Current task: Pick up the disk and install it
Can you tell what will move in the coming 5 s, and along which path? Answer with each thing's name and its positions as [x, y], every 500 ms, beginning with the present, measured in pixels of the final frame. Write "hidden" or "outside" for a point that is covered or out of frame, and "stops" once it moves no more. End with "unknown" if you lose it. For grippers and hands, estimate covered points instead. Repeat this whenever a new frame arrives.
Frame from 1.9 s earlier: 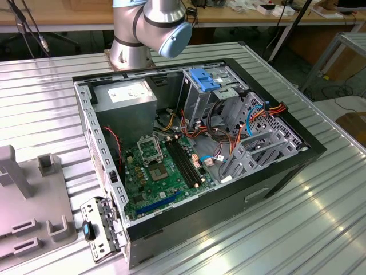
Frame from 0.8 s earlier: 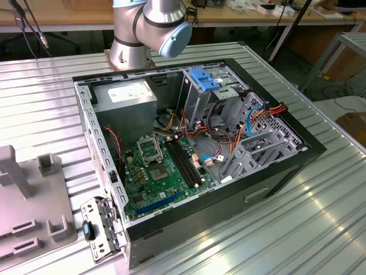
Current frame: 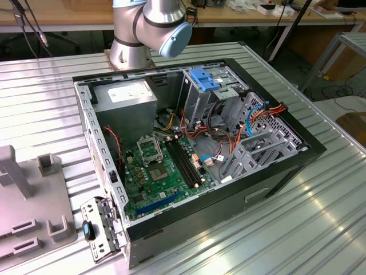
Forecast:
hard disk in blue caddy: hidden hidden hidden hidden hidden hidden hidden hidden hidden [2, 50] [5, 39]

